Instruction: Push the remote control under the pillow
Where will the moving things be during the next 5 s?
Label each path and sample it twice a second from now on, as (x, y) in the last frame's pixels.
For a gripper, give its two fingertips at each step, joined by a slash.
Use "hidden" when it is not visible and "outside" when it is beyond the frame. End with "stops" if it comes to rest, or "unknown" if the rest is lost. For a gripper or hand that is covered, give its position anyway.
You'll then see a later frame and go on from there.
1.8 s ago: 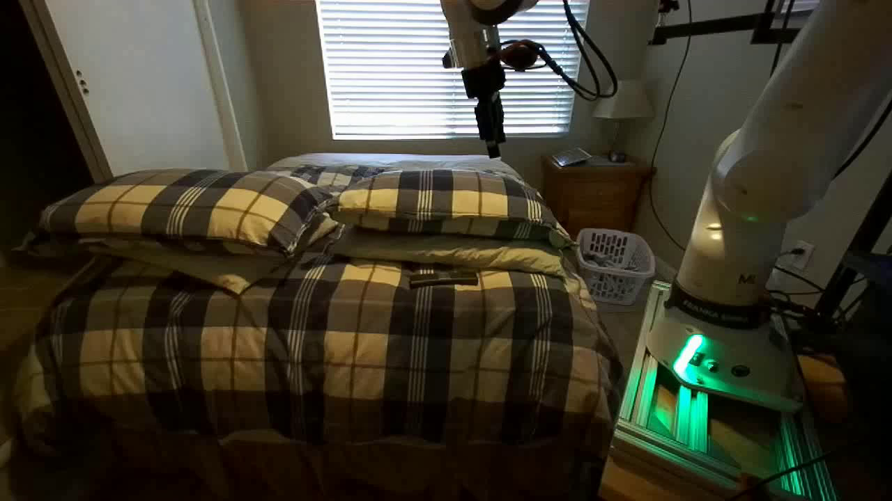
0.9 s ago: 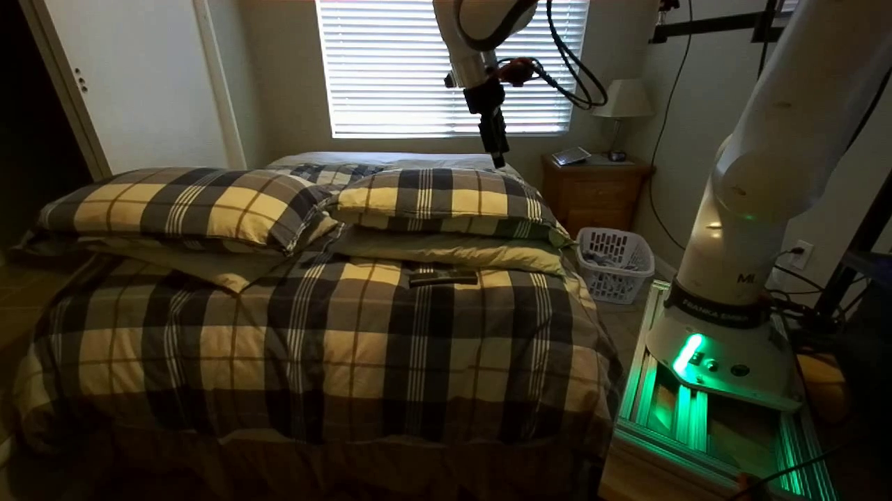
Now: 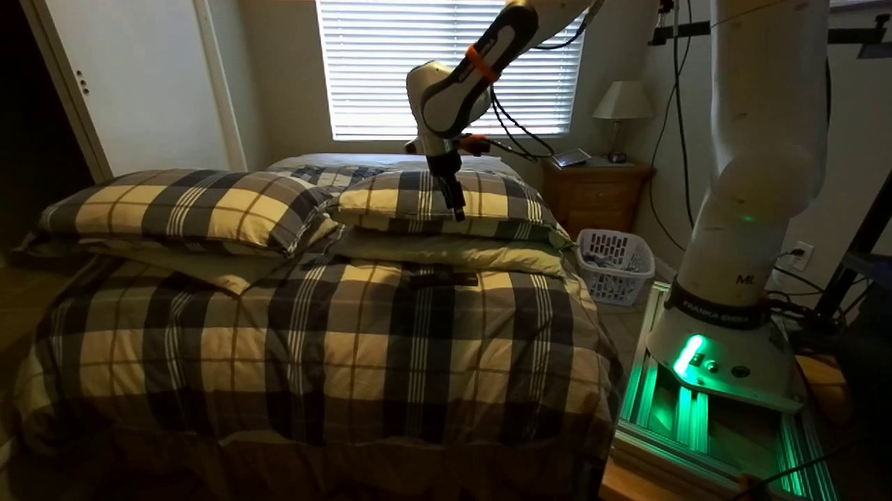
black remote control: (443, 278) (443, 278) (443, 278) (443, 278) (443, 278) (443, 278) (443, 278) (444, 278) (445, 278) (438, 273) (430, 264)
gripper: (452, 207)/(461, 219) (451, 206)/(460, 218) (452, 207)/(461, 219) (448, 227)/(454, 242) (435, 246)/(440, 264) (437, 258)/(443, 278) (432, 262)/(437, 283) (433, 275)/(436, 288) (434, 276)/(437, 287) (427, 272)/(432, 284) (414, 263)/(424, 274)

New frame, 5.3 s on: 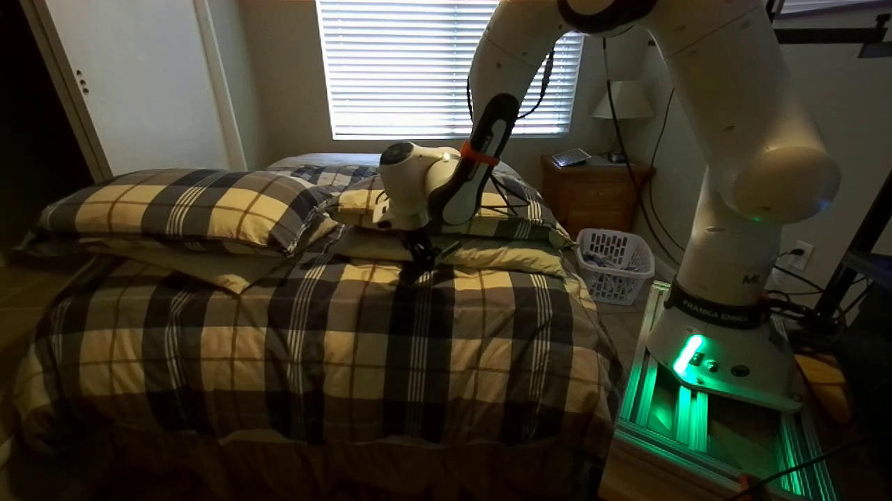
black remote control: (431, 259) (432, 254) (436, 253) (440, 253) (452, 256) (452, 256) (452, 254) (457, 257) (460, 270) stops
gripper: (417, 260)/(430, 269) (421, 251)/(436, 257) (423, 262)/(440, 265) (432, 251)/(449, 252) (447, 253)/(464, 253) (446, 252)/(463, 252) (443, 253)/(460, 254) (448, 244)/(465, 245) (441, 240)/(468, 242) (442, 247)/(472, 248) (448, 260)/(479, 261)

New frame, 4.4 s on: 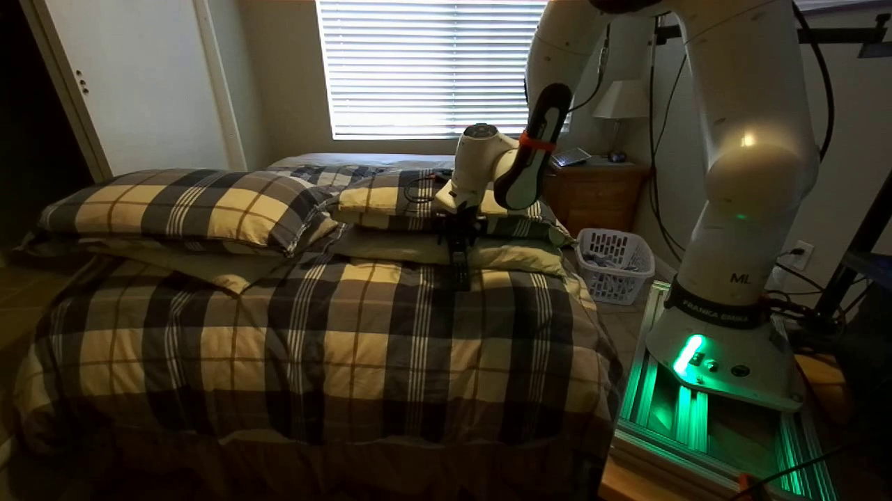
black remote control: (460, 270) (460, 270) (460, 270) (460, 270) (460, 270) (457, 269) (453, 265) (449, 261) (448, 255) (447, 248) (446, 242)
gripper: (440, 243)/(470, 245) (447, 258)/(478, 258) (453, 272)/(484, 273) (447, 280)/(478, 281) (446, 278)/(471, 279) (447, 276)/(464, 276) (443, 273)/(461, 273) (439, 266)/(457, 267) (441, 262)/(459, 262) (440, 252)/(457, 254) (439, 248)/(456, 250)

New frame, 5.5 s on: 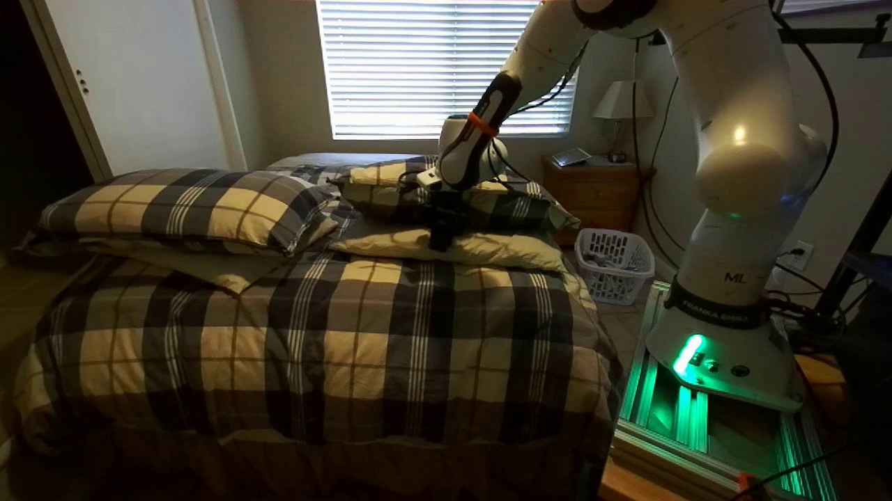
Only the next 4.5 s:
black remote control: (443, 234) (439, 229) (431, 225) (430, 224) (429, 223) (434, 227) (435, 228) hidden hidden hidden
gripper: (434, 239)/(450, 243) (430, 233)/(444, 240) (423, 223)/(433, 232) (420, 219)/(426, 229) (418, 217)/(420, 227) (416, 214)/(418, 228) (414, 218)/(417, 234) (416, 231)/(423, 242) (421, 211)/(429, 222) (422, 173)/(432, 188)

